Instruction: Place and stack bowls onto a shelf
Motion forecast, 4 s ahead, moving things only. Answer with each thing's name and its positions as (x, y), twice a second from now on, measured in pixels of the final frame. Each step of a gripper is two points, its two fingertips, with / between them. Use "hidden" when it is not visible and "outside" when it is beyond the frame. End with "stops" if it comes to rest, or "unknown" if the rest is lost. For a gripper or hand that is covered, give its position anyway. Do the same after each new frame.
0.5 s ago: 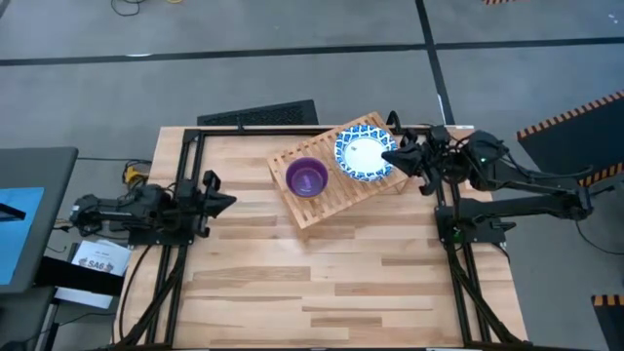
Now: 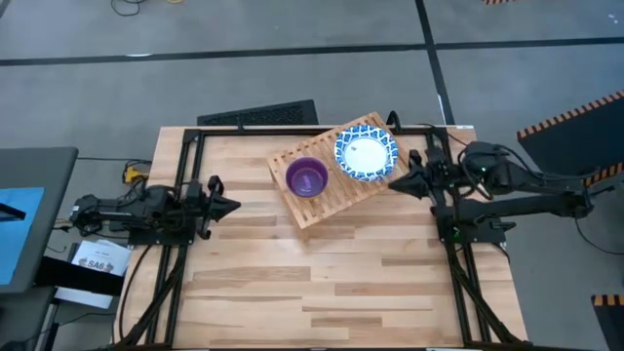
robot's right gripper: (388, 185)/(387, 185) (400, 206)/(400, 206) (404, 213)/(404, 213) (391, 214)/(391, 214) stops

